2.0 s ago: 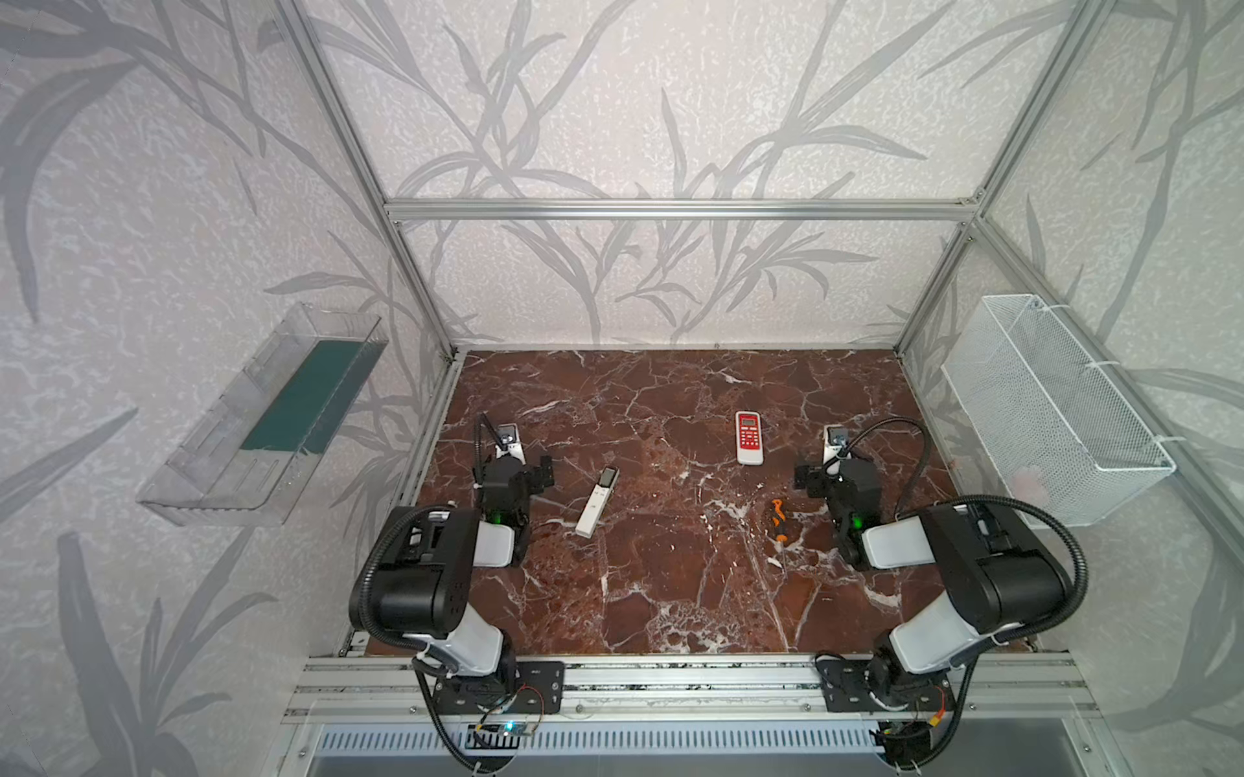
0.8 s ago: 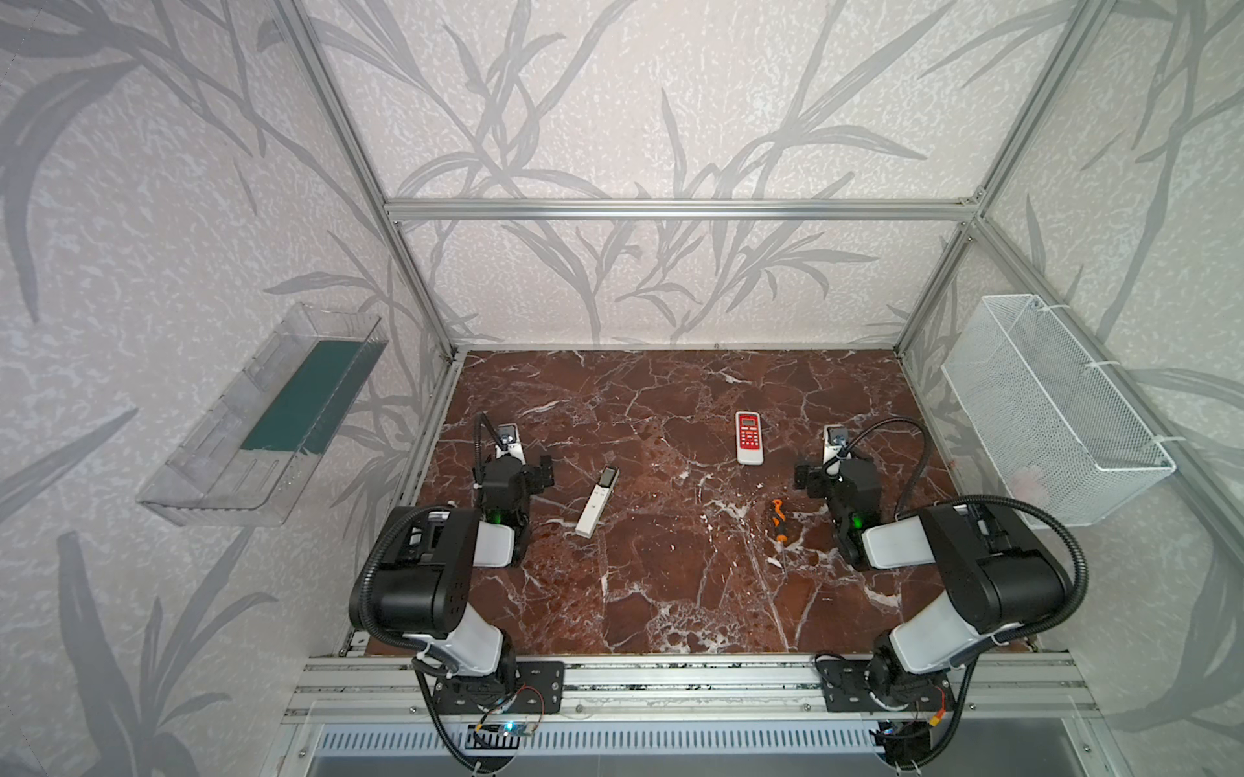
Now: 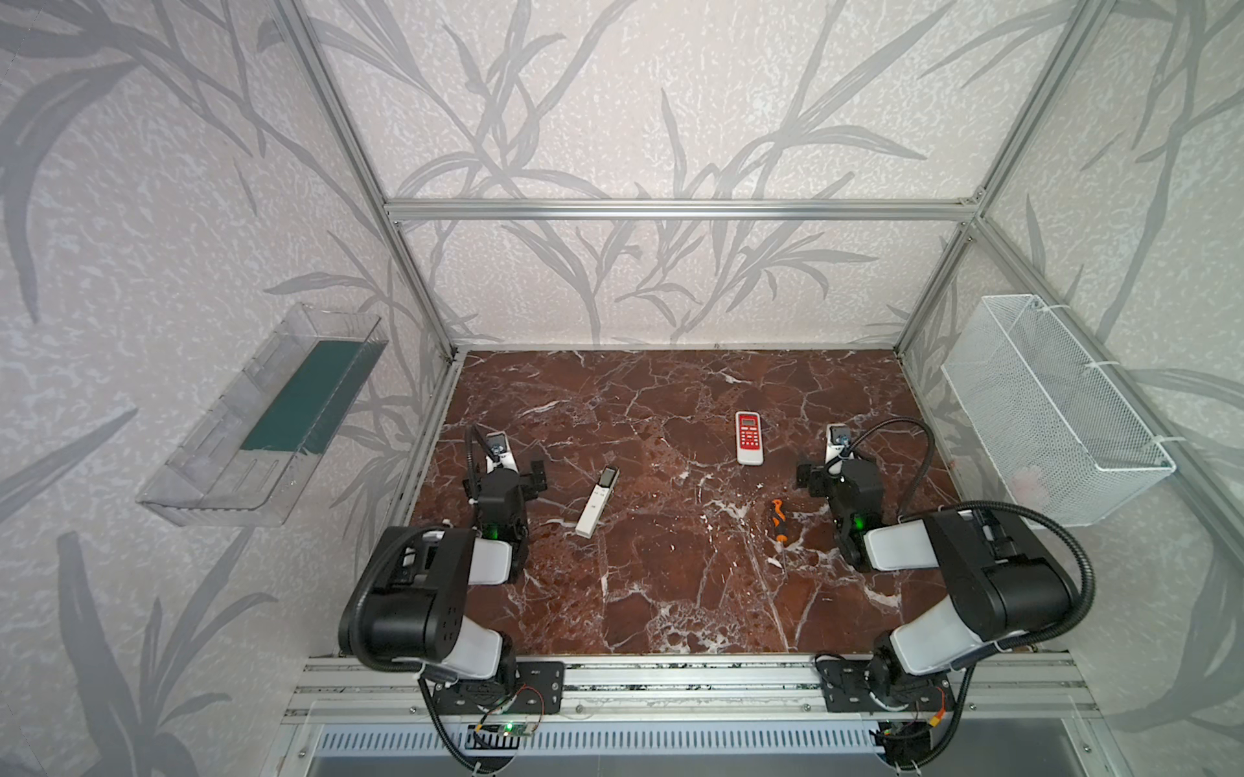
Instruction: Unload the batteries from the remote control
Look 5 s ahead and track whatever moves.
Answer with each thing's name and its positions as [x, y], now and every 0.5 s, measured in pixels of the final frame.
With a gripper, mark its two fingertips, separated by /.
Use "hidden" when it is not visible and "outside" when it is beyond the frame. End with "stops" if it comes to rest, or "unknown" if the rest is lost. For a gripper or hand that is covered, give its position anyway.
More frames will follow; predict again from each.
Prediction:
white remote control: [597, 501] [597, 501] [597, 501] [597, 501] [598, 501] [607, 494] [628, 442] [656, 413] [660, 403] stops
robot's left gripper: [483, 458]/[531, 451] [477, 403]/[530, 394] [569, 476]/[606, 477] [581, 494]/[615, 497] [595, 502]/[622, 505] [606, 493]/[617, 494] [630, 441]/[640, 443] [657, 414]/[663, 419] [660, 405]/[664, 410] stops
robot's right gripper: [804, 451]/[852, 449] [798, 401]/[846, 405] [696, 484]/[737, 469] [683, 496]/[722, 483] [681, 495]/[719, 483] [678, 483]/[715, 474] [663, 472]/[692, 462] [654, 447]/[661, 433] [647, 453]/[647, 441] stops

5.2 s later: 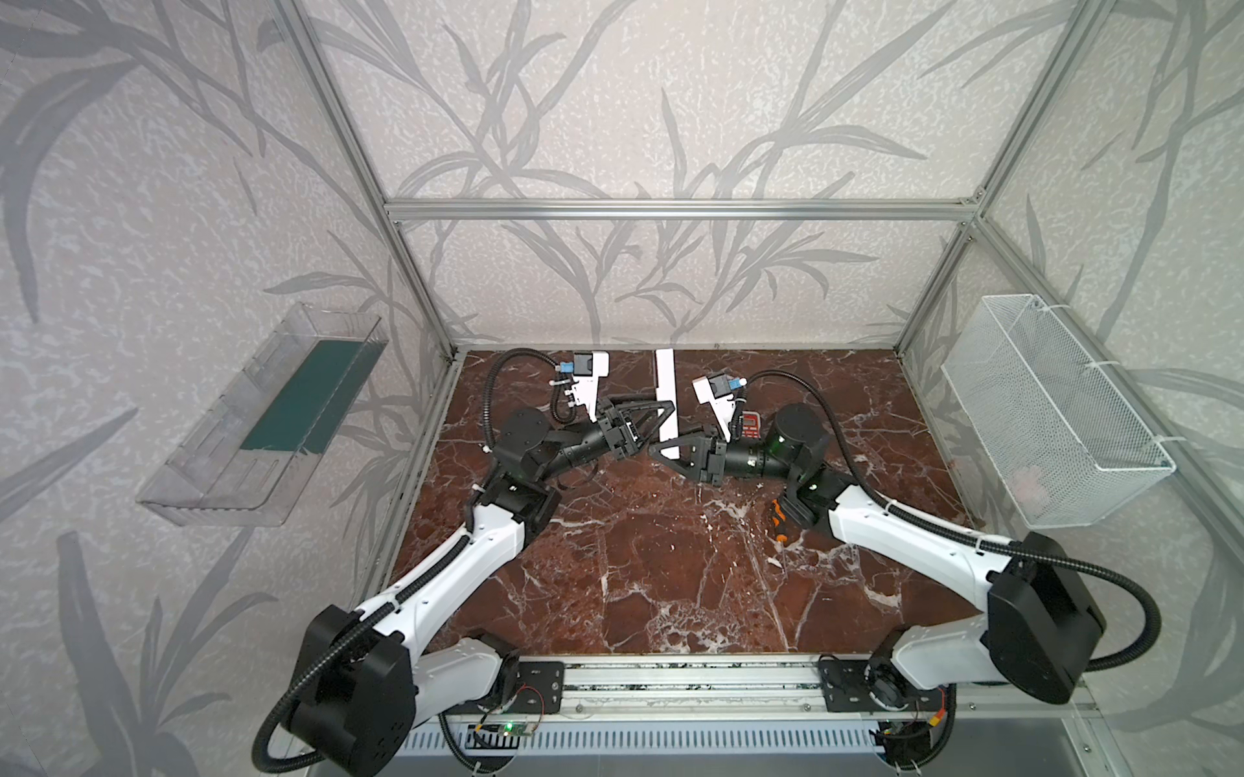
white remote control: [667, 404] [667, 416] [667, 426] [670, 436] [677, 442] [680, 436] [680, 431] [681, 429] [682, 429] [675, 421] [670, 415]
white battery cover: [671, 404] [671, 416] [671, 426] [673, 436] [679, 443] [682, 438] [682, 433] [683, 431] [684, 429] [691, 446] [696, 457]
robot's left gripper: [661, 403]/[669, 415] [658, 397]/[664, 410] [668, 407]/[669, 410] [670, 427]/[672, 434] [679, 432]/[680, 440] [681, 420]/[682, 427] [682, 418]/[683, 424] [682, 418]/[683, 424] [685, 417]/[685, 424] [684, 415]/[685, 419] [667, 397]/[668, 401]
robot's right gripper: [648, 450]/[649, 445] [652, 465]/[654, 458] [657, 470]/[662, 460] [696, 394]/[710, 384] [676, 390]/[688, 390] [671, 386]/[678, 388] [677, 380]/[684, 385] [679, 378]/[683, 383] [678, 378]/[680, 380] [683, 380]/[690, 385] [695, 392]/[705, 398]

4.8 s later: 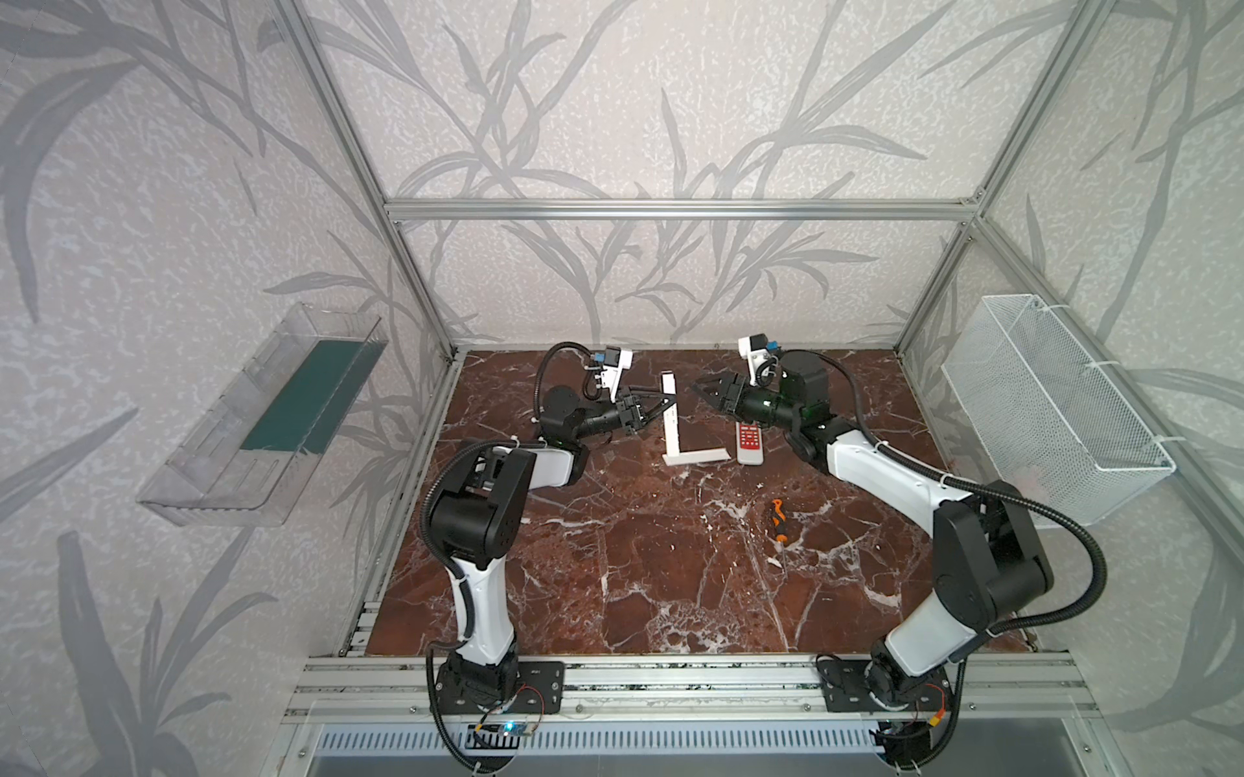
white remote control: [671, 416] [669, 414] [668, 412] [667, 410] [681, 444] [665, 508] [663, 522] stops
robot's left gripper: [672, 401]/[673, 405] [668, 395]/[668, 400] [671, 395]/[671, 401] [669, 396]/[669, 404] [623, 388]/[645, 411] [561, 434]/[602, 434] [555, 473]/[596, 466] [596, 505]/[622, 502] [663, 560]/[666, 559] [703, 538]/[704, 538] [711, 525]/[714, 524]
robot's right gripper: [691, 383]/[702, 391] [695, 423]/[703, 421] [672, 435]/[676, 425] [660, 434]/[661, 429] [680, 452]/[689, 447] [668, 548]/[678, 540] [673, 537]/[686, 523] [691, 503]/[711, 489] [770, 514]/[795, 508] [765, 518]/[788, 514] [768, 518]/[780, 516]

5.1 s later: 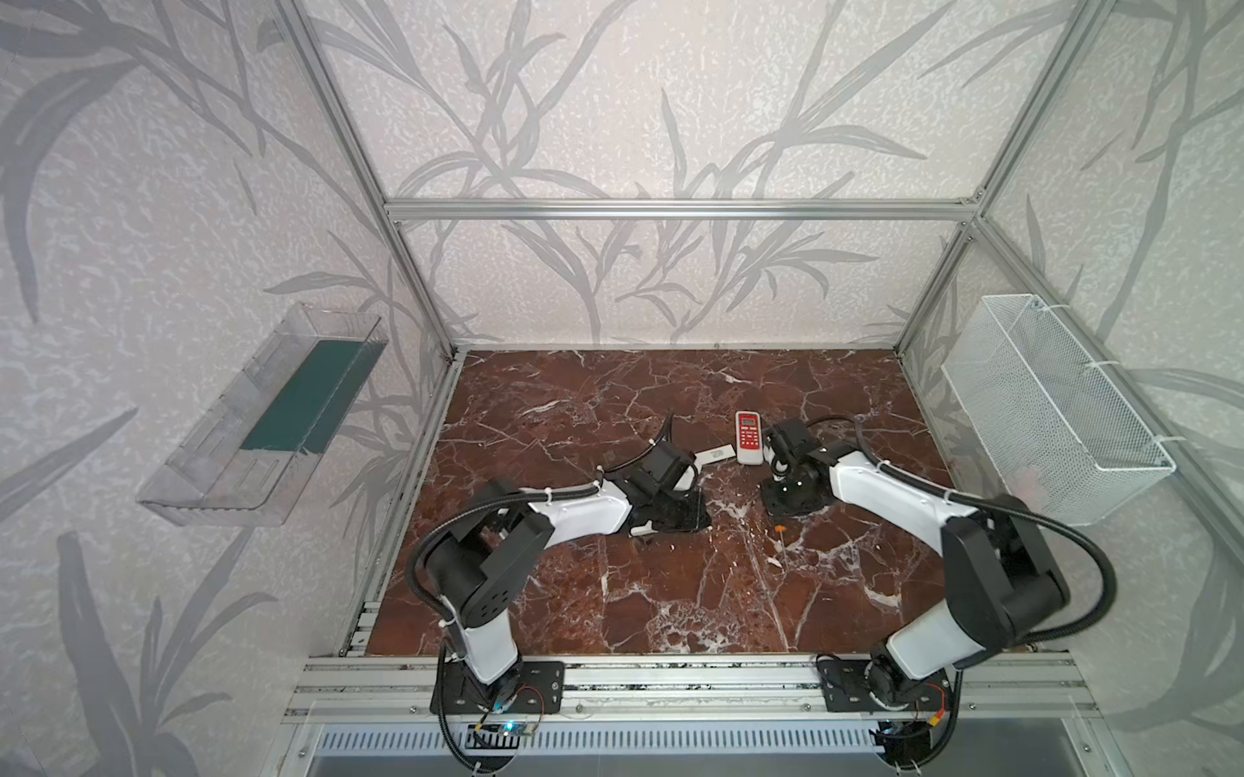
orange and black screwdriver: [777, 517] [758, 465] [744, 443] [739, 443] [741, 447] [732, 467] [724, 487] [710, 494] [696, 493] hidden hidden
robot's left gripper: [711, 520]/[714, 520] [711, 471]/[724, 483] [723, 480]/[733, 494] [729, 480]/[729, 480] [726, 486]/[726, 486] [724, 488]/[724, 488] [686, 466]/[699, 479] [621, 515]/[638, 515] [627, 528]/[644, 524] stops
robot's right gripper: [768, 508]/[780, 507] [748, 438]/[756, 436] [734, 424]/[741, 423] [728, 425]/[739, 424] [722, 443]/[738, 439] [722, 441]/[730, 440] [708, 467]/[718, 463] [692, 482]/[703, 476] [681, 481]/[692, 475] stops

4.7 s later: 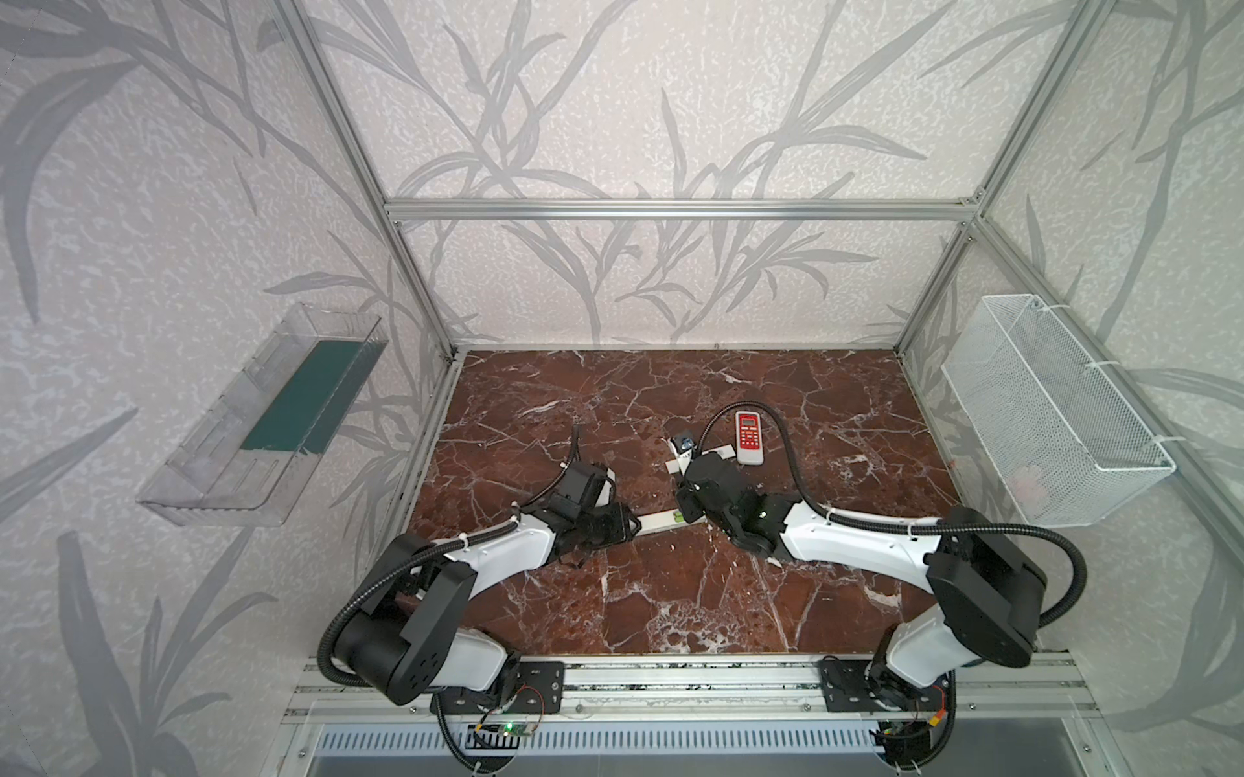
robot's right gripper: [676, 476]/[687, 470] [678, 475]/[689, 468] [679, 474]/[690, 468] [680, 472]/[691, 466] [680, 473]/[691, 466] [681, 472]/[692, 465] [682, 471]/[693, 465] [685, 472]/[696, 466] [686, 474]/[698, 468] [689, 471]/[701, 466] [705, 465]/[716, 464]

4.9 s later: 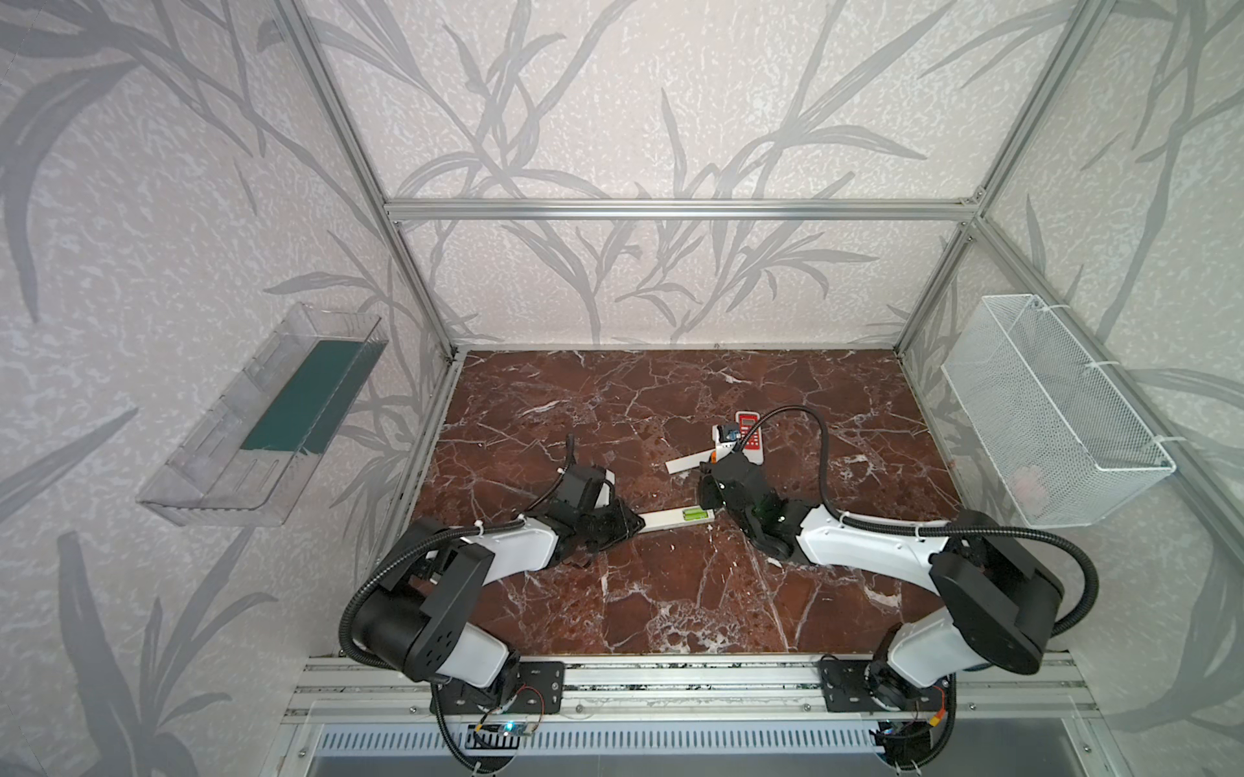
orange and black screwdriver: [709, 482] [725, 481] [736, 480] [737, 479] [739, 478] [732, 478] [716, 478] [700, 478] hidden hidden hidden
robot's right gripper: [700, 466]/[712, 465] [717, 462]/[728, 464] [724, 462]/[734, 466] [725, 461]/[735, 465] [726, 459]/[735, 463] [726, 456]/[736, 460] [726, 453]/[736, 455] [681, 457]/[692, 455] [678, 467]/[689, 463] [680, 467]/[692, 462] [689, 462]/[700, 458]

